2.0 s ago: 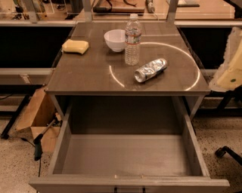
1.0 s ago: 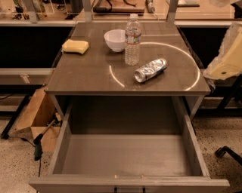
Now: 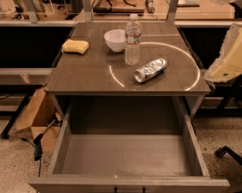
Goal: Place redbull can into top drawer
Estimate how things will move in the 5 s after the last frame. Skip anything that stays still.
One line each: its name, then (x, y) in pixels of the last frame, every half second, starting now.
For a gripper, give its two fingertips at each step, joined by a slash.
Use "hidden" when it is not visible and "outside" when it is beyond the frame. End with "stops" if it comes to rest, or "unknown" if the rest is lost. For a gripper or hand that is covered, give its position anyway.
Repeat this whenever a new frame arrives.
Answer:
robot gripper with yellow fingers: (206, 77)/(214, 0) (207, 80)/(216, 0) (201, 75)/(206, 0) (193, 79)/(191, 0) (193, 78)/(187, 0) (196, 68)/(186, 0) (202, 47)/(185, 0) (197, 42)/(177, 0) (190, 49)/(170, 0) (186, 52)/(165, 0) (183, 54)/(161, 3)

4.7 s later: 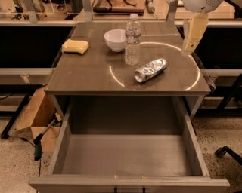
robot gripper with yellow fingers: (184, 54)/(163, 0) (182, 55)/(160, 4) (179, 56)/(156, 8) (178, 61)/(153, 17) (175, 70)/(151, 29) (173, 75)/(150, 35) (170, 77)/(147, 38) (166, 79)/(143, 40) (161, 81)/(140, 44) (158, 81)/(141, 49) (152, 76)/(143, 58)

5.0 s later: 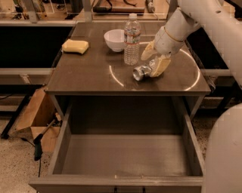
silver and blue Red Bull can: (150, 69) (149, 68) (149, 68) (150, 68) (153, 68) (156, 68) (156, 74) (154, 83) (152, 90) (151, 96) (152, 100)
robot gripper with yellow fingers: (152, 76)/(143, 58) (150, 74)/(143, 60) (149, 73)/(143, 61) (150, 73)/(144, 60) (153, 74)/(147, 60) (156, 74)/(150, 59) (157, 81)/(149, 65) (155, 92)/(147, 73) (154, 99)/(145, 80) (152, 106)/(143, 86) (152, 110)/(144, 91)

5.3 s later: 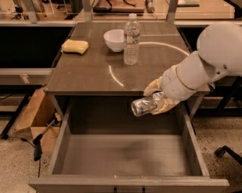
silver and blue Red Bull can: (153, 103) (154, 110) (154, 118) (152, 121) (148, 125) (145, 132) (146, 142) (147, 145) (147, 145) (147, 144) (147, 142)
robot gripper with yellow fingers: (152, 113)/(145, 94) (152, 120)/(146, 101) (152, 127)/(148, 108) (151, 129)/(147, 111) (147, 133)/(143, 116) (145, 140)/(141, 123) (145, 149)/(142, 133) (145, 151)/(143, 137) (145, 150)/(143, 137) (145, 149)/(143, 136) (144, 147)/(142, 135)

